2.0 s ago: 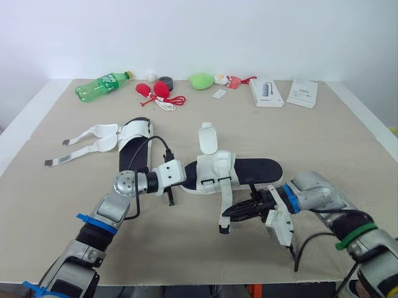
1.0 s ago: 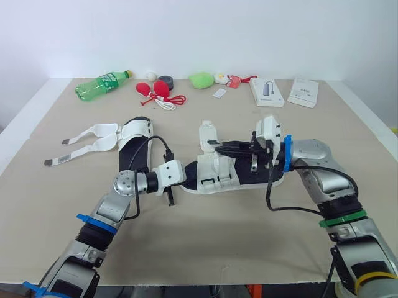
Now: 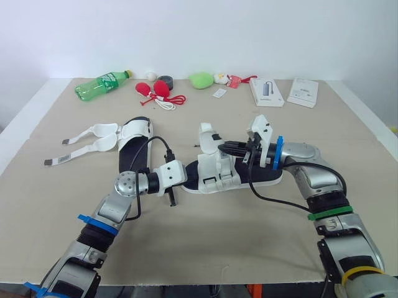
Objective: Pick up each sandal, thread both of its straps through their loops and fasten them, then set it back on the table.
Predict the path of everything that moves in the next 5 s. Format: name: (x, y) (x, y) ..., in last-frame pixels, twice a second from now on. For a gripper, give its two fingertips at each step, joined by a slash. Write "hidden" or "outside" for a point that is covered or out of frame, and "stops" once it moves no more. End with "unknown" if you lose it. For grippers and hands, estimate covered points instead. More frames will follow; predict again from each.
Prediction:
right gripper: (218, 148)/(220, 145) (217, 138)/(225, 126) (217, 138)/(221, 131) (217, 136)/(218, 132) (217, 128)/(221, 122) (210, 128)/(215, 123) (196, 132)/(199, 132) (185, 130)/(188, 130) (185, 124)/(186, 122) (198, 157)/(194, 151) (226, 188)/(217, 163)

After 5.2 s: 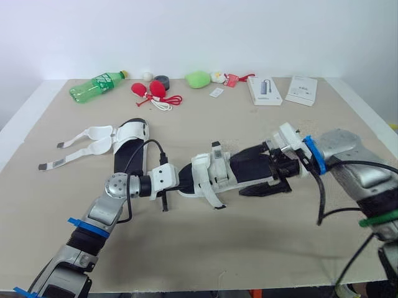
right gripper: (238, 192)/(229, 158) (213, 219)/(215, 192) (211, 208)/(213, 205) (206, 191)/(207, 189) (200, 174)/(201, 172) (200, 169)/(201, 167) (203, 171)/(204, 169) (204, 177)/(205, 175) (198, 167)/(200, 165) (201, 171)/(202, 165) (210, 192)/(212, 179)

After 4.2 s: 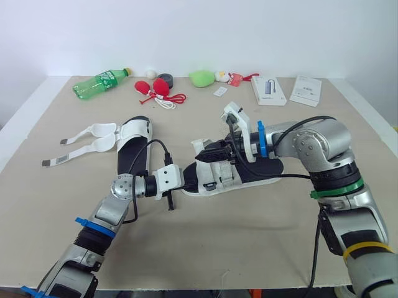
right gripper: (195, 158)/(196, 156) (204, 179)/(206, 171) (214, 200)/(216, 185) (224, 221)/(226, 200) (215, 204)/(216, 198) (222, 207)/(218, 193) (232, 214)/(223, 186) (232, 212)/(225, 189) (226, 202)/(226, 198) (219, 193)/(228, 207) (215, 194)/(224, 211)

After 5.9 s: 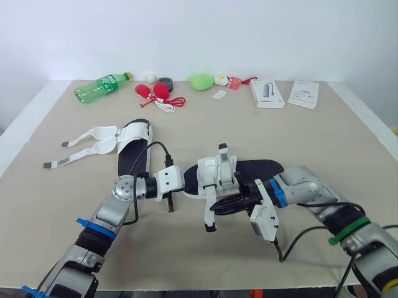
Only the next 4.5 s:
black and white strap sandal: (233, 178) (233, 177) (234, 177) (234, 176) (234, 176) (234, 176) (231, 176) (229, 176) (232, 168) (236, 158)
left gripper: (193, 185)/(193, 188) (194, 185)/(194, 188) (194, 185)/(194, 188) (194, 185)/(194, 188) (195, 185)/(195, 188) (195, 185)/(195, 188) (196, 183)/(196, 186) (195, 167)/(198, 194) (193, 162)/(198, 194) (191, 160)/(198, 192)
right gripper: (210, 209)/(212, 212) (207, 187)/(211, 179) (204, 166)/(211, 147) (201, 154)/(207, 135) (198, 156)/(200, 153) (208, 138)/(209, 135) (238, 154)/(243, 137) (237, 163)/(230, 143) (239, 159)/(233, 143) (245, 152)/(243, 143)

